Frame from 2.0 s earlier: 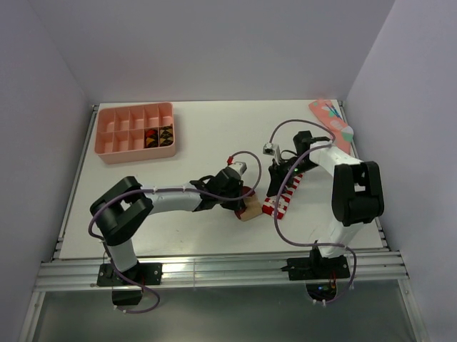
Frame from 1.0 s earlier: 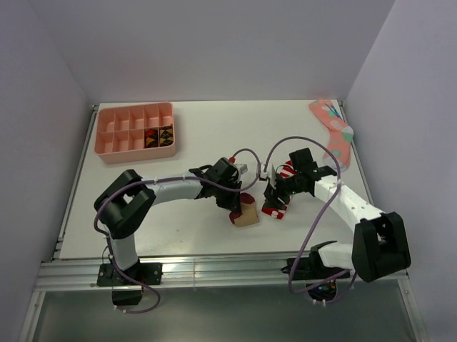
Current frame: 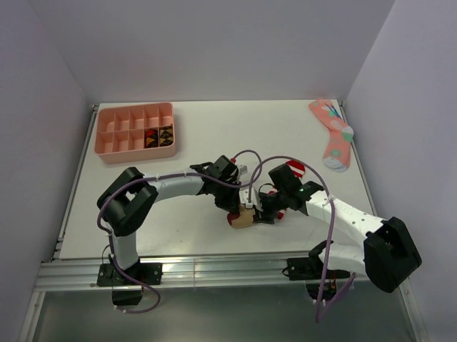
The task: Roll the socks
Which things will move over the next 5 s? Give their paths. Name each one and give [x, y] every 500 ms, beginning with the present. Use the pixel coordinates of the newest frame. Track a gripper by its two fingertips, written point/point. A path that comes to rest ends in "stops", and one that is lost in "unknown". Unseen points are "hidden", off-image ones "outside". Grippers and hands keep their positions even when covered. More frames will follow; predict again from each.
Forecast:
robot's left gripper: [238, 214]/[238, 214] [238, 214]/[238, 214] [237, 213]/[237, 213] [230, 206]/[236, 205] [231, 200]/[238, 200] [239, 202]/[239, 202] [230, 204]/[230, 204] [227, 204]/[227, 204] [225, 204]/[226, 204] [217, 196]/[224, 196] [215, 196]/[223, 200]
robot's right gripper: [252, 222]/[250, 209] [249, 224]/[247, 211] [249, 221]/[248, 214] [248, 220]/[248, 213] [248, 220]/[248, 213] [248, 220]/[248, 213] [248, 221]/[247, 215] [246, 219]/[245, 214] stops

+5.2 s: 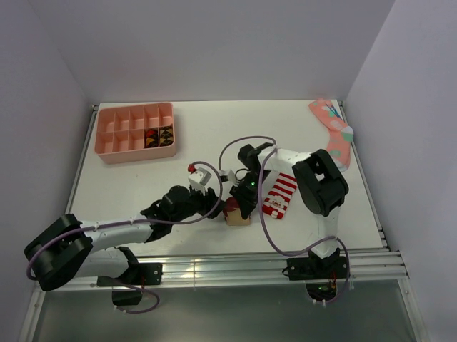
tan and maroon sock: [237, 212] [238, 212] [238, 212] [241, 212] [245, 211] [248, 211] [251, 212] [254, 213] [254, 214] [253, 215] [250, 216]
robot's left gripper: [219, 198]/[227, 203] [224, 202]/[232, 208] [229, 206]/[234, 209] [238, 208]/[238, 208] [240, 207]/[240, 207] [243, 208]/[243, 208] [247, 209]/[247, 209] [250, 210]/[250, 210] [250, 210]/[250, 210] [250, 211]/[250, 211] [246, 212]/[246, 212]
robot's right gripper: [244, 218]/[245, 215] [244, 219]/[245, 216] [244, 218]/[245, 216] [246, 220]/[248, 216] [254, 201]/[259, 196] [262, 194]/[265, 187] [267, 209]/[268, 198] [264, 220]/[263, 203] [261, 225]/[259, 208] [258, 224]/[257, 210] [254, 222]/[253, 213]

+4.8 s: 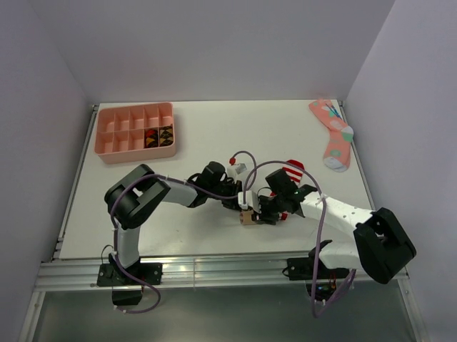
tan and maroon sock: [253, 215] [246, 217] [244, 218] [243, 218] [243, 217] [243, 217] [243, 217] [243, 217] [243, 217] [244, 219] [248, 224]
robot's left gripper: [249, 212]/[249, 212] [240, 213]/[242, 213] [227, 211]/[234, 212] [217, 214]/[225, 214] [226, 219]/[234, 220] [230, 226]/[238, 223] [230, 228]/[238, 222] [234, 229]/[242, 222] [235, 227]/[243, 220] [237, 227]/[244, 219] [239, 229]/[246, 221]
robot's right gripper: [257, 222]/[256, 212] [251, 223]/[250, 215] [250, 224]/[249, 216] [250, 224]/[249, 216] [250, 224]/[250, 216] [251, 223]/[250, 216] [251, 223]/[250, 216] [250, 224]/[250, 216] [250, 224]/[250, 217] [250, 227]/[250, 221] [253, 232]/[252, 228]

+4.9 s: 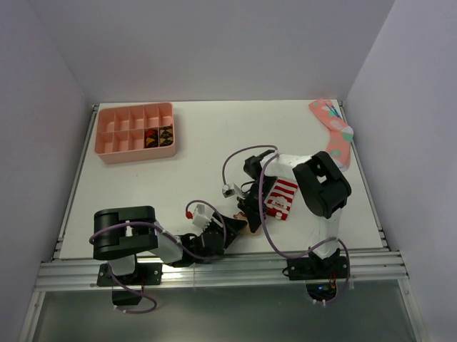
tan and maroon sock: [248, 224] [251, 227] [253, 227] [253, 227] [250, 226] [240, 218] [210, 180] [164, 123] [132, 107] [124, 118] [125, 126]
robot's left gripper: [239, 229]/[245, 221] [242, 229]/[249, 220] [246, 228]/[251, 222] [246, 228]/[251, 222] [244, 228]/[249, 222] [229, 220]/[234, 215] [208, 186]/[212, 181] [153, 110]/[157, 105] [130, 113]/[133, 108] [119, 117]/[124, 113] [122, 125]/[127, 121]
robot's right gripper: [252, 232]/[251, 227] [255, 234]/[254, 230] [257, 235]/[257, 231] [257, 236]/[257, 231] [260, 229]/[262, 216] [265, 208]/[271, 192] [267, 193]/[277, 176] [275, 172]/[287, 154] [281, 171]/[293, 154] stops

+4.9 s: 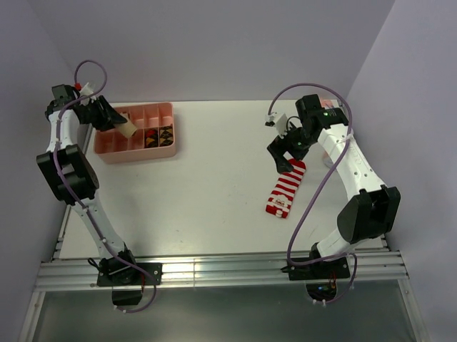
tan and maroon sock: [124, 125] [129, 131] [132, 135] [134, 137] [135, 138] [135, 140] stops
robot's left gripper: [122, 125]/[126, 121] [126, 128]/[132, 125] [130, 134]/[136, 131] [130, 135]/[137, 132] [130, 136]/[138, 134] [133, 140]/[141, 139] [136, 144]/[143, 144] [135, 144]/[143, 142] [132, 140]/[146, 136] [127, 133]/[142, 129] [150, 115]/[167, 110]
robot's right gripper: [279, 171]/[291, 155] [278, 177]/[290, 162] [279, 183]/[291, 167] [280, 187]/[292, 171] [281, 189]/[293, 173] [281, 191]/[293, 175] [281, 192]/[293, 176] [281, 192]/[292, 176] [280, 192]/[292, 176] [279, 191]/[291, 175] [275, 166]/[292, 151]

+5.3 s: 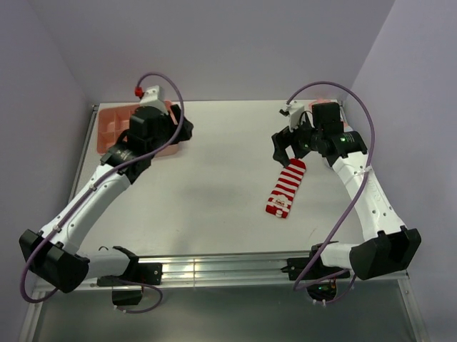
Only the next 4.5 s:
red and white striped sock: [286, 188] [286, 188] [286, 188] [286, 188] [286, 188] [286, 188] [286, 188] [286, 188] [279, 188] [262, 187]
robot's left gripper: [173, 128]/[191, 124] [186, 131]/[204, 129] [188, 133]/[206, 131] [206, 166]/[223, 166] [208, 170]/[225, 169] [206, 166]/[223, 164] [198, 162]/[215, 158] [197, 160]/[214, 157] [197, 161]/[214, 158] [184, 167]/[200, 163]
robot's right gripper: [274, 156]/[293, 142] [274, 153]/[293, 140] [274, 156]/[294, 142] [284, 181]/[301, 165] [291, 223]/[299, 204] [282, 218]/[287, 202] [274, 218]/[278, 205] [274, 217]/[278, 206] [275, 218]/[278, 210] [257, 208]/[259, 204]

